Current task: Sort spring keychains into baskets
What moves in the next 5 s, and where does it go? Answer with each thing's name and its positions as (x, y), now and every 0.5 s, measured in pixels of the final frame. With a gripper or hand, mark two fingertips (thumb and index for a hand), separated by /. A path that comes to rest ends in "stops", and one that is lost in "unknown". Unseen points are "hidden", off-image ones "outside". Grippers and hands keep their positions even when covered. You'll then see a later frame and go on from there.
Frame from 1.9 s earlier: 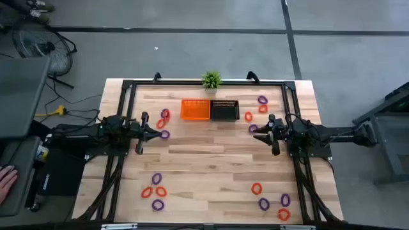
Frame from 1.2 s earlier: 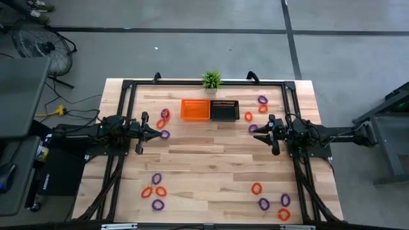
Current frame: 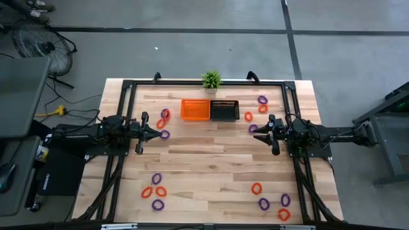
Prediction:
robot's right gripper: (253, 137)/(253, 132) (253, 137)/(253, 132) (253, 137)/(253, 132) (253, 137)/(253, 132) (253, 131)/(253, 126) (254, 129)/(254, 124) (258, 124)/(260, 121) (250, 121)/(252, 118) (251, 115)/(255, 113) (260, 102)/(265, 99) (257, 102)/(264, 99)

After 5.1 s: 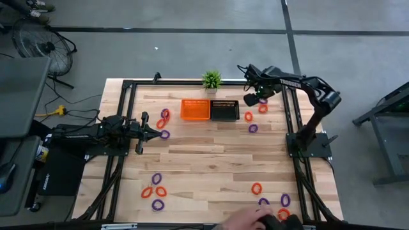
hand on the right: (265, 227)/(272, 213) (266, 215)/(275, 202) (269, 210)/(278, 197) (265, 210)/(273, 197) (267, 209)/(273, 195) (274, 217)/(276, 199) (266, 226)/(271, 217) outside outside outside outside
robot's right gripper: (257, 102)/(265, 98) (256, 102)/(264, 99) (255, 100)/(263, 98) (254, 104)/(261, 102) (257, 104)/(259, 103) (258, 99)/(259, 99) (249, 99)/(250, 99) (233, 105)/(233, 104) (230, 109)/(231, 108) (231, 112)/(231, 111) (230, 113)/(232, 110)

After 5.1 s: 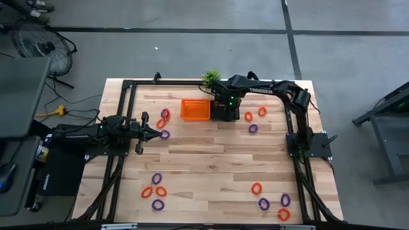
robot's right gripper: (231, 113)/(233, 109) (241, 116)/(244, 111) (255, 133)/(256, 128) (254, 134)/(254, 128) (253, 133)/(253, 127) (252, 135)/(252, 129) (251, 134)/(251, 129) (251, 132)/(251, 131) (247, 129)/(247, 129) (234, 116)/(234, 115) (226, 112)/(227, 111)

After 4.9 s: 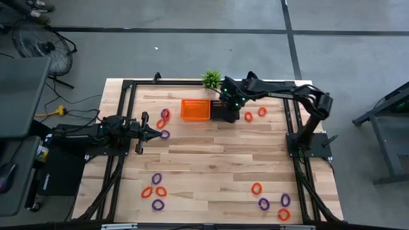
robot's right gripper: (226, 111)/(226, 111) (227, 114)/(228, 113) (228, 114)/(230, 111) (236, 113)/(238, 109) (247, 118)/(250, 115) (246, 118)/(252, 113) (244, 119)/(249, 114) (245, 122)/(249, 118) (248, 121)/(250, 120) (251, 122)/(251, 122) (247, 115)/(247, 115)

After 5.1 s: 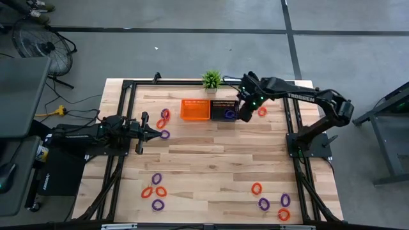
robot's right gripper: (243, 112)/(243, 112) (219, 104)/(219, 104) (201, 107)/(201, 107) (200, 111)/(201, 108) (207, 110)/(209, 104) (226, 105)/(228, 100) (244, 115)/(247, 110) (257, 113)/(262, 110) (257, 112)/(262, 110) (255, 115)/(261, 113) (256, 116)/(258, 115)

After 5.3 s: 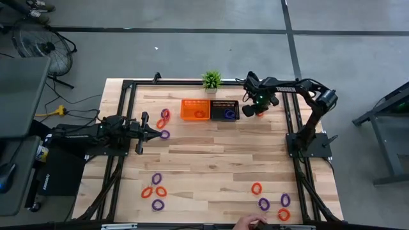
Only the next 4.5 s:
orange spring keychain: (260, 112) hidden hidden hidden hidden hidden hidden (201, 113) stops
robot's right gripper: (257, 116)/(257, 116) (254, 113)/(254, 112) (236, 105)/(236, 105) (212, 105)/(212, 105) (202, 110)/(202, 109) (202, 110)/(202, 109) (201, 110)/(201, 109) (200, 113)/(200, 109) (208, 117)/(208, 110) (221, 132)/(222, 125)

